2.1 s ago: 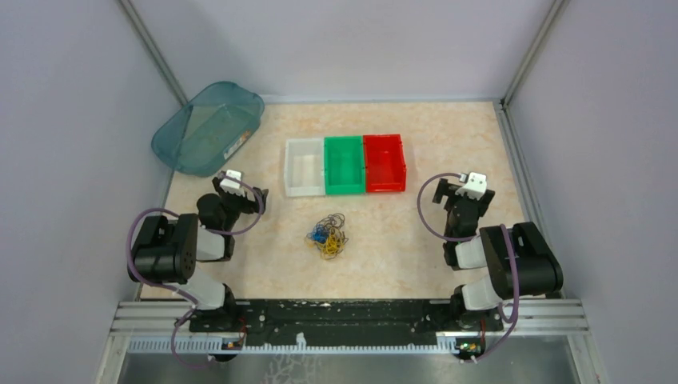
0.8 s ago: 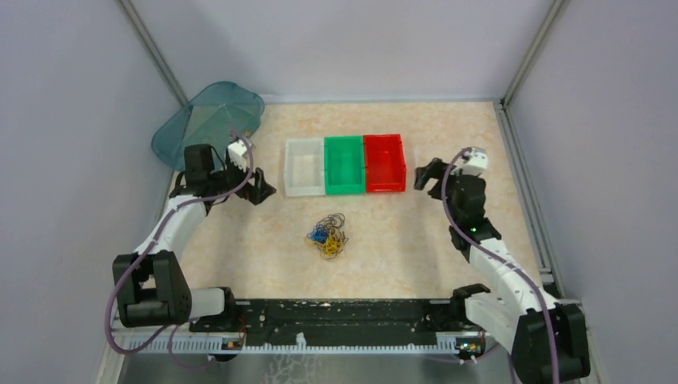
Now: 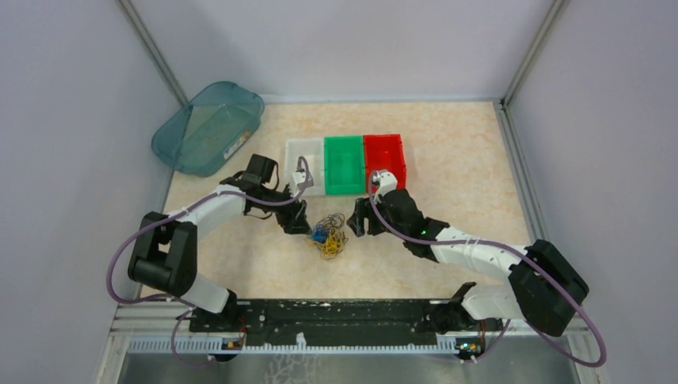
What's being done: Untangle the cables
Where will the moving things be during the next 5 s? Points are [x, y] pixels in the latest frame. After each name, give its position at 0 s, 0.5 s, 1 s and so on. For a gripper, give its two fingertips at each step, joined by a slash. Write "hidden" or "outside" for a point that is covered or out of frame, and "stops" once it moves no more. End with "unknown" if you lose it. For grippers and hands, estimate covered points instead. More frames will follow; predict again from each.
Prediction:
blue cable: [319, 234] [319, 234] [318, 234] [318, 233] [318, 233] [317, 233] [318, 229] [320, 224] [317, 221] [314, 217] [315, 209]
coiled blue cable: [319, 236] [319, 236] [318, 235] [318, 234] [318, 233] [317, 233] [319, 231] [322, 228] [317, 226] [311, 225] [312, 222]
brown cable bundle: [332, 228] [332, 228] [332, 228] [332, 228] [332, 228] [332, 228] [331, 234] stops
yellow cable bundle: [332, 246] [332, 246] [332, 246] [332, 246] [331, 246] [330, 246] [324, 247] [317, 249] [314, 248] [312, 247] [319, 245]
robot's left gripper: [307, 218]/[312, 232] [314, 222]/[317, 229] [313, 222]/[315, 227] [313, 224]/[314, 225] [313, 222]/[315, 225] [312, 226]/[312, 226] [316, 209]/[316, 209] [318, 208]/[318, 208] [321, 205]/[321, 205] [322, 204]/[322, 204] [324, 188]/[324, 188]
robot's right gripper: [347, 222]/[366, 215] [347, 222]/[363, 217] [346, 222]/[362, 217] [346, 223]/[360, 218] [344, 221]/[358, 216] [344, 220]/[359, 215] [336, 212]/[353, 206] [319, 214]/[337, 202] [318, 205]/[338, 194] [310, 200]/[331, 191] [316, 202]/[337, 196]

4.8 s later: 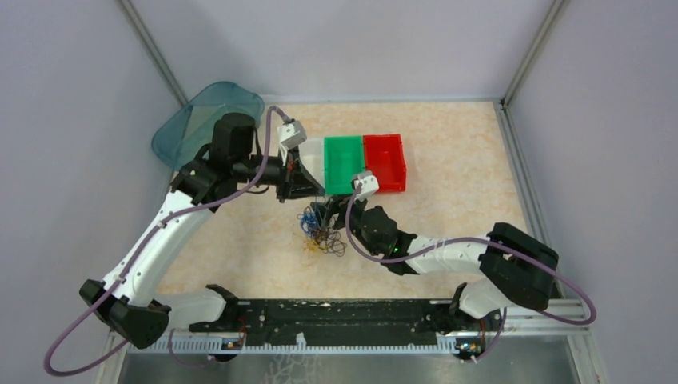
blue cable: [312, 214] [319, 199] [325, 184] [330, 170] [332, 157] [328, 152] [316, 161] [305, 147] [292, 130] [301, 154] [303, 158]
dark blue cable: [310, 222] [319, 220] [327, 219] stops
coiled blue cable: [309, 222] [317, 224] [326, 226] stops
brown cable bundle: [327, 240] [336, 235] [345, 230] [351, 227] stops
yellow cable bundle: [315, 245] [327, 245] [340, 245] [348, 245] stops
robot's left gripper: [325, 192]/[325, 192] [321, 173]/[321, 173] [318, 154]/[318, 154] [304, 117]/[304, 117] [289, 87]/[289, 87] [313, 128]/[313, 128] [309, 123]/[309, 123] [289, 111]/[289, 111] [288, 96]/[288, 96] [291, 119]/[291, 119] [293, 123]/[293, 123]
robot's right gripper: [312, 203]/[333, 196] [328, 208]/[350, 204] [341, 218]/[362, 214] [348, 223]/[369, 220] [351, 227]/[372, 224] [353, 206]/[375, 203] [356, 206]/[380, 203] [362, 204]/[385, 201] stops

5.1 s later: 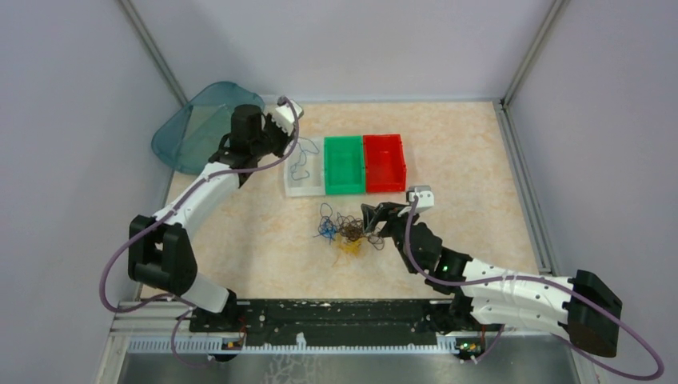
robot's left gripper: [295, 136]/[295, 136] [299, 150]/[299, 150] [304, 162]/[304, 162] [298, 146]/[317, 165] [308, 154]/[322, 178] [323, 218]/[327, 235] [335, 251]/[334, 266] [316, 208]/[320, 224] [317, 199]/[322, 211] [328, 206]/[329, 216] [327, 219]/[327, 221]
robot's right gripper: [363, 204]/[387, 202] [362, 205]/[386, 203] [364, 203]/[388, 202] [365, 202]/[389, 202] [364, 209]/[387, 207] [367, 210]/[388, 210] [366, 213]/[386, 213] [360, 215]/[379, 213] [354, 218]/[373, 216] [349, 214]/[368, 212] [347, 218]/[363, 216]

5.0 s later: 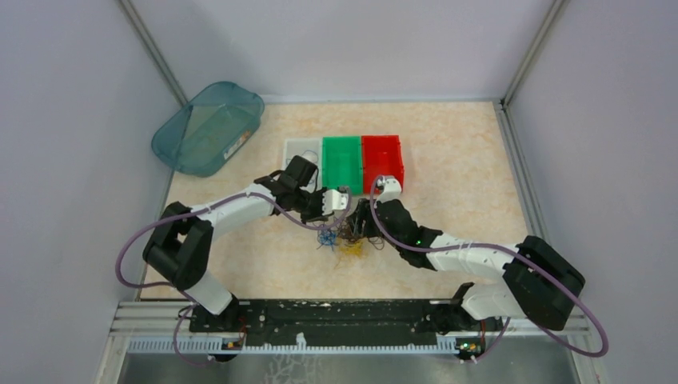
dark blue cable: [328, 229] [327, 229] [327, 229] [328, 228] [327, 222] [323, 215] [329, 221] [331, 221] [336, 214] [339, 196] [340, 185]
coiled blue cable: [327, 239] [327, 238] [327, 238] [328, 237] [328, 231] [327, 225] [333, 234] [334, 233] [340, 226] [340, 235] [337, 236]
yellow cable bundle: [353, 249] [353, 249] [353, 249] [353, 249] [347, 248] [331, 249] [334, 261] [334, 260] [336, 251] stops
robot's left gripper: [328, 218]/[328, 220] [317, 209]/[317, 226] [315, 209]/[312, 227] [319, 216]/[318, 218] [320, 197]/[320, 197] [323, 198]/[323, 198] [328, 203]/[328, 203] [329, 203]/[329, 203] [334, 197]/[334, 197] [334, 170]/[334, 170] [327, 137]/[327, 137]
robot's right gripper: [348, 218]/[363, 216] [348, 224]/[361, 223] [351, 226]/[364, 224] [351, 224]/[364, 223] [353, 226]/[365, 225] [357, 214]/[375, 211] [334, 214]/[353, 200] [325, 206]/[345, 193] [324, 198]/[344, 189] [334, 209]/[352, 203] [338, 219]/[356, 214]

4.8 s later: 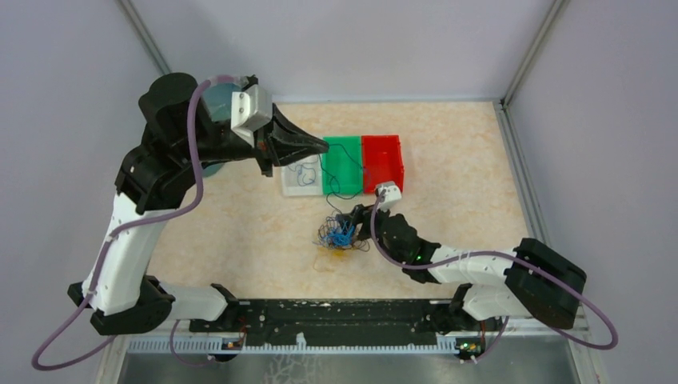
dark blue cable: [340, 185] [339, 186] [340, 187] [339, 187] [338, 177] [334, 163] [332, 146] [330, 129] [307, 138] [300, 149] [303, 159]
coiled blue cable: [340, 238] [333, 232] [330, 230] [322, 238] [333, 233] [333, 238] [337, 255] [341, 273] stops
robot's left gripper: [329, 148]/[329, 148] [326, 143]/[326, 143] [333, 160]/[333, 160] [330, 158]/[330, 158] [325, 148]/[325, 148] [319, 128]/[319, 128] [298, 91]/[298, 91] [309, 98]/[309, 98] [291, 107]/[291, 107] [288, 117]/[288, 117] [296, 137]/[296, 137]
robot's right gripper: [337, 215]/[355, 210] [347, 207]/[367, 200] [324, 211]/[338, 192] [308, 211]/[316, 201] [305, 207]/[310, 202] [320, 229]/[325, 225] [326, 237]/[331, 235] [330, 226]/[340, 221] [351, 210]/[365, 207] [354, 210]/[369, 207] [356, 211]/[372, 208]

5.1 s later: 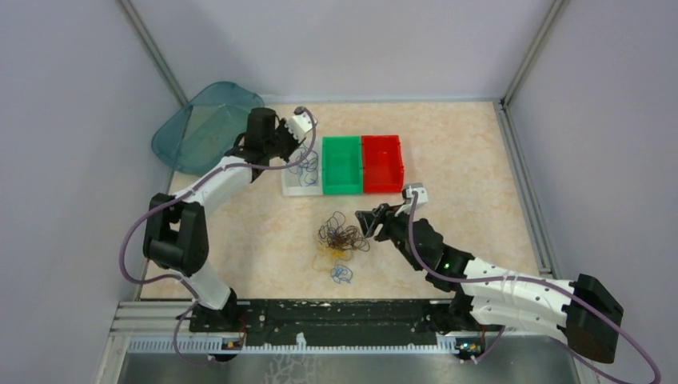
coiled blue cable: [341, 274] [341, 274] [341, 274] [341, 274] [341, 274] [341, 273] [341, 273] [341, 273] [341, 272] [340, 272] [336, 238]
robot's left gripper: [298, 142]/[298, 142] [307, 156]/[307, 156] [304, 148]/[313, 159] [302, 125]/[320, 147] [293, 144]/[310, 170] [294, 151]/[310, 176] [294, 156]/[309, 182] [295, 162]/[308, 190] [295, 163]/[308, 191] [295, 162]/[307, 190] [299, 171]/[307, 202]
robot's right gripper: [357, 212]/[372, 209] [359, 214]/[375, 211] [360, 217]/[378, 214] [355, 235]/[371, 229] [346, 275]/[357, 266] [345, 275]/[349, 272] [343, 253]/[343, 253] [344, 274]/[356, 262] [340, 278]/[348, 271] [343, 273]/[343, 273] [338, 232]/[338, 231]

